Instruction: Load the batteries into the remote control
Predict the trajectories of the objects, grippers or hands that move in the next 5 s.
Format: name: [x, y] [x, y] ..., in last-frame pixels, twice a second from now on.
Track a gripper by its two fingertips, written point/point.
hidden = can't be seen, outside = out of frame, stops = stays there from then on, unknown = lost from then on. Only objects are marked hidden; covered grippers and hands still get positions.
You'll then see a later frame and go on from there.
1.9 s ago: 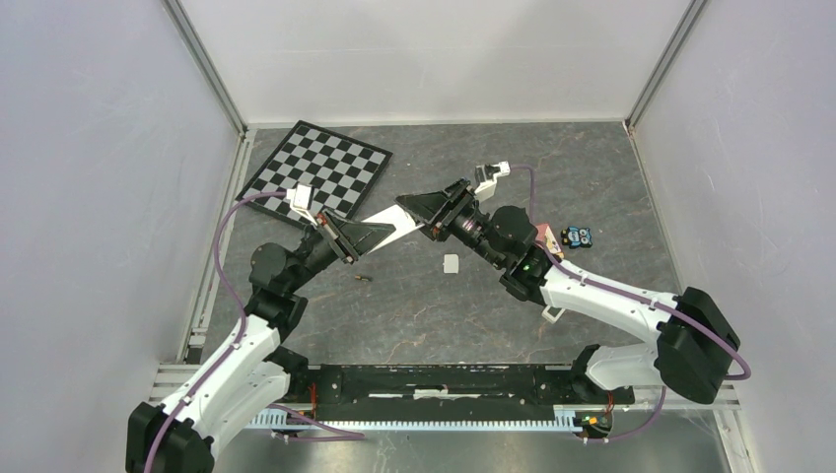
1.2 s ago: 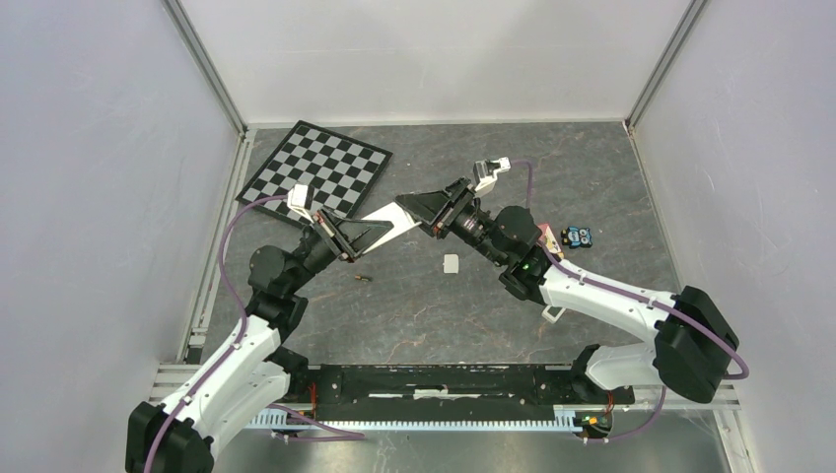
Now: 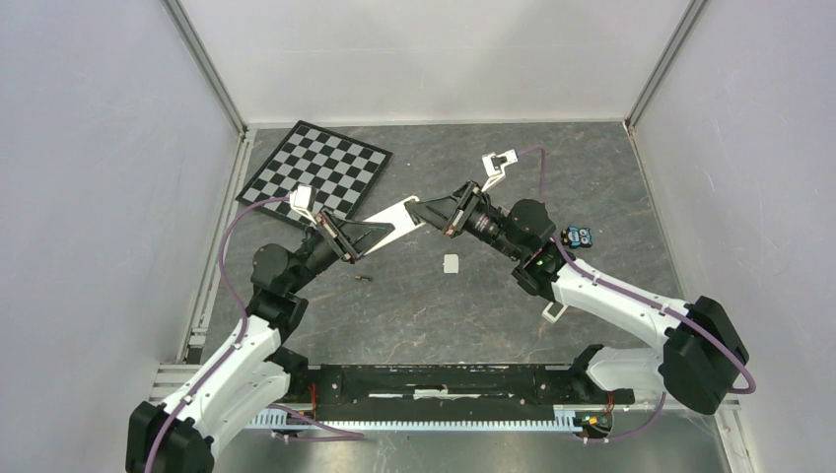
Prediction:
white remote control: [391, 222] [384, 222] [319, 226] [288, 225] [285, 227] [286, 227] [291, 227] [306, 227] [312, 229] [309, 241] [303, 247]
small dark battery: [363, 277] [363, 277] [363, 277] [363, 277] hidden hidden hidden hidden [414, 299] [406, 294] hidden
robot's left gripper: [393, 225]/[393, 224] [385, 222]/[387, 221] [319, 228]/[324, 226] [289, 231]/[294, 229] [287, 231]/[292, 229] [287, 232]/[292, 230] [294, 231]/[299, 229] [309, 228]/[314, 227] [317, 226]/[322, 225] [309, 243]/[314, 242] [304, 251]/[310, 249]
robot's right gripper: [410, 204]/[411, 204] [417, 206]/[431, 199] [395, 260]/[413, 240] [357, 284]/[371, 260] [356, 282]/[362, 268] [360, 280]/[361, 276] [383, 282]/[383, 282] [405, 295]/[405, 291] [405, 293]/[413, 276] [406, 297]/[421, 296] [400, 292]/[415, 298]

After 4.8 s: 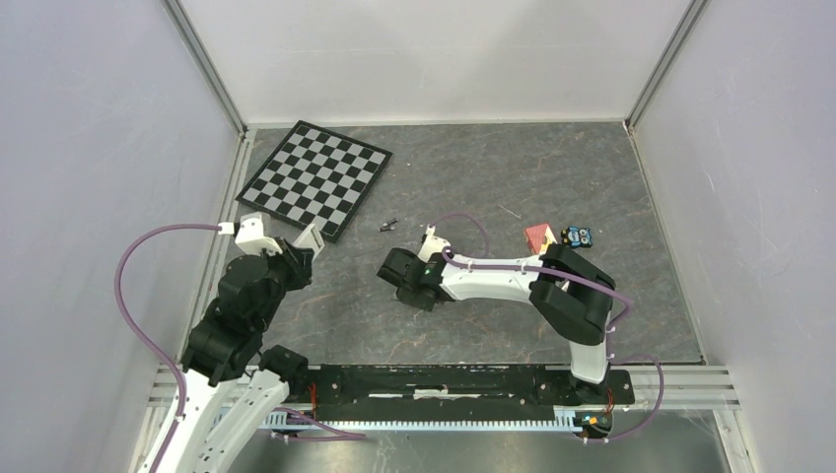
white remote control: [303, 247] [303, 247] [304, 247] [304, 247] [304, 247] [297, 246] [297, 246] [302, 246] [316, 248] [317, 248] [334, 248]
robot's right gripper: [402, 294]/[417, 299] [396, 287]/[407, 292] [399, 278]/[413, 287] [407, 268]/[419, 277] [396, 263]/[412, 272] [393, 258]/[404, 264] [401, 261]/[402, 262] [418, 264]/[418, 264] [432, 286]/[442, 277] [433, 289]/[439, 284] [438, 285]/[438, 285]

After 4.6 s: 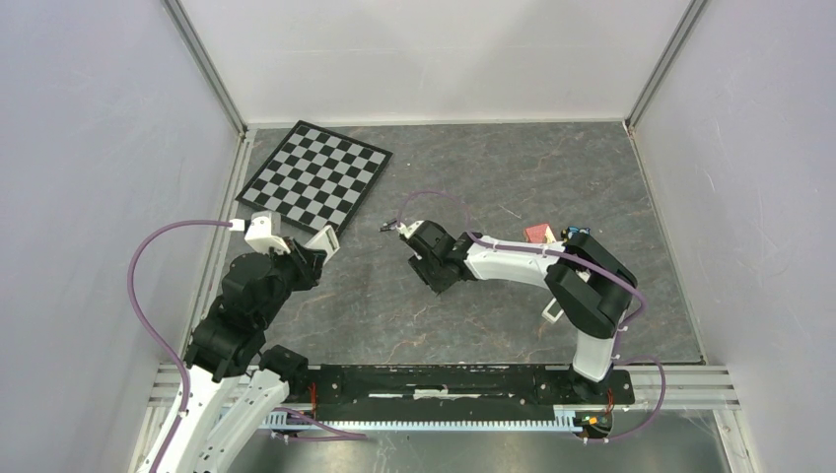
white remote control: [317, 248] [341, 248] [375, 252] [397, 254] [403, 254] [404, 253] [392, 256] [373, 260] [370, 261] [371, 261] [380, 258]
robot's left gripper: [318, 251]/[323, 250] [323, 250]/[328, 249] [381, 252]/[384, 251] [404, 257]/[407, 255] [407, 254]/[409, 253] [406, 254]/[408, 253] [404, 255]/[406, 253] [375, 260]/[378, 258] [371, 262]/[375, 260] [370, 263]/[374, 261] [385, 260]/[388, 258]
robot's right gripper: [433, 289]/[442, 282] [439, 285]/[439, 285] [472, 282]/[472, 282] [441, 259]/[441, 259] [434, 255]/[434, 255] [430, 251]/[434, 249] [430, 250]/[433, 249] [442, 272]/[456, 265] [443, 278]/[449, 274] [441, 271]/[441, 271] [439, 268]/[439, 268]

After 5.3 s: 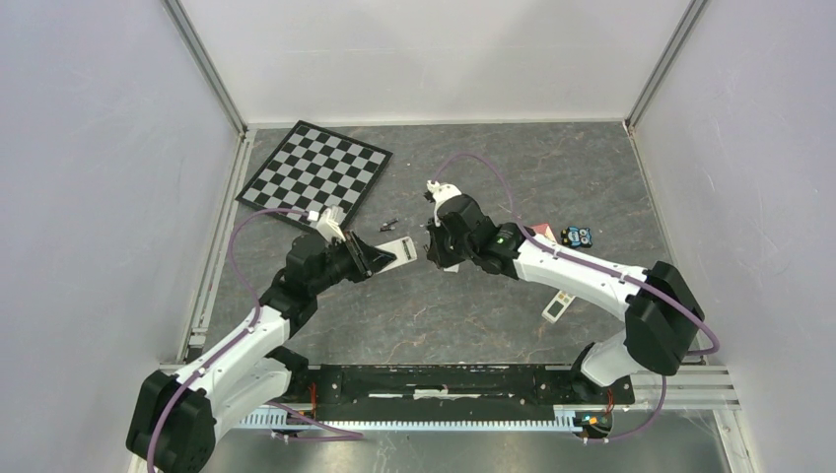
white remote control: [389, 255] [392, 255] [394, 255] [396, 257] [397, 260] [403, 248] [401, 240] [401, 237] stops
robot's left gripper: [391, 256]/[394, 256] [393, 256]/[396, 255] [395, 257]/[398, 257] [398, 259]/[400, 258] [399, 261]/[401, 259] [405, 250]/[405, 247] [404, 241]/[403, 237] [403, 238]/[402, 234] [403, 237]/[401, 233] stops
robot's right gripper: [431, 253]/[431, 253] [422, 254]/[422, 254] [420, 254]/[420, 253] [416, 252]/[421, 250] [411, 249]/[426, 245] [422, 223]/[441, 219] [431, 223]/[446, 222] [432, 223]/[441, 224] [429, 224]/[436, 224] [427, 221]/[430, 222] [424, 225]/[427, 227]

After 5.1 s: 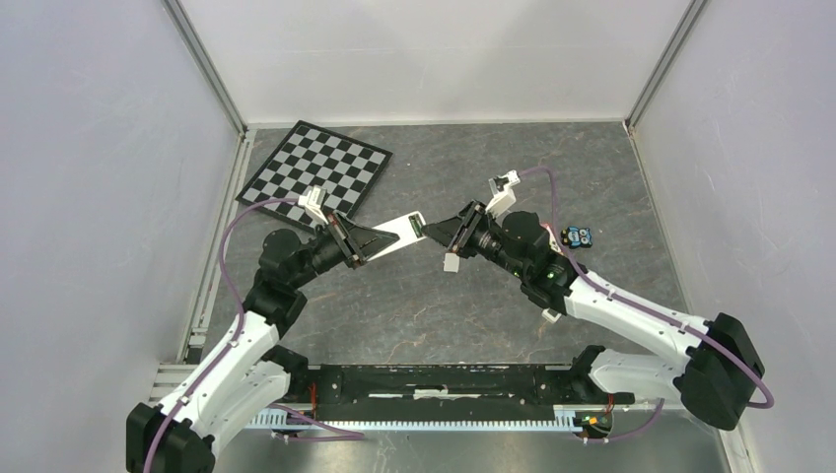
white remote control: [395, 235] [391, 243] [382, 247] [377, 253] [375, 254] [375, 251] [375, 253] [374, 259] [375, 263] [377, 265] [379, 268]
small dark battery: [418, 226] [415, 236] [404, 243] [399, 252] [397, 253] [398, 250] [398, 252] [397, 258] [398, 263] [401, 266] [402, 269]
robot's left gripper: [397, 237]/[398, 236] [392, 245]/[395, 245] [379, 250]/[383, 250] [380, 257]/[384, 257] [379, 255]/[383, 255] [378, 252]/[382, 251] [376, 251]/[380, 251] [375, 254]/[379, 254] [380, 268]/[383, 267] stops
robot's right gripper: [424, 227]/[428, 228] [420, 230]/[437, 230] [433, 227]/[459, 205] [453, 272]/[461, 241] [460, 274]/[462, 245] [453, 271]/[454, 244] [453, 269]/[455, 246] [453, 267]/[453, 252] [456, 274]/[457, 252] [454, 267]/[457, 243] [454, 262]/[457, 247]

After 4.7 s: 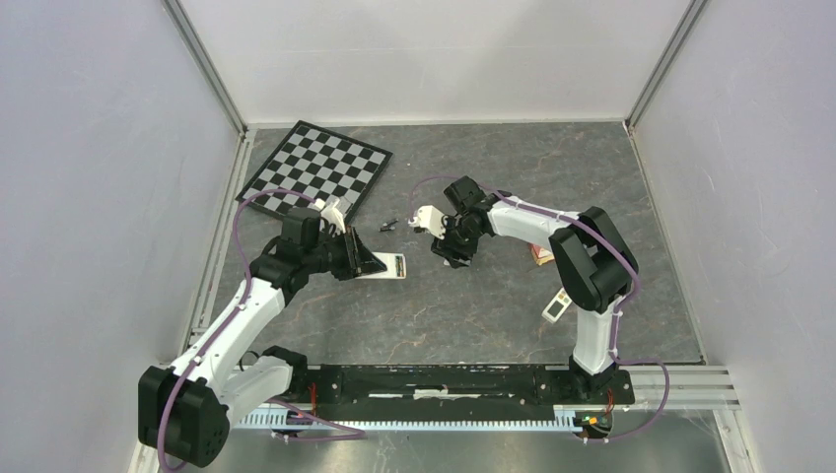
white remote control: [378, 265] [381, 270] [388, 275] [393, 280] stops
small dark battery: [401, 267] [404, 272] [409, 278] [414, 284] hidden hidden hidden hidden hidden hidden hidden
white battery cover: [451, 264] [451, 264] [442, 268] [433, 273] [419, 281] [418, 283] [418, 284] [418, 284] [419, 285] [419, 285] hidden
robot's left gripper: [381, 268]/[384, 267] [384, 273]/[388, 271] [392, 277]/[395, 276] [397, 284]/[400, 282] stops
robot's right gripper: [455, 264]/[457, 248] [454, 263]/[457, 249] [453, 270]/[454, 255] [436, 279]/[434, 263] [424, 285]/[421, 269] stops

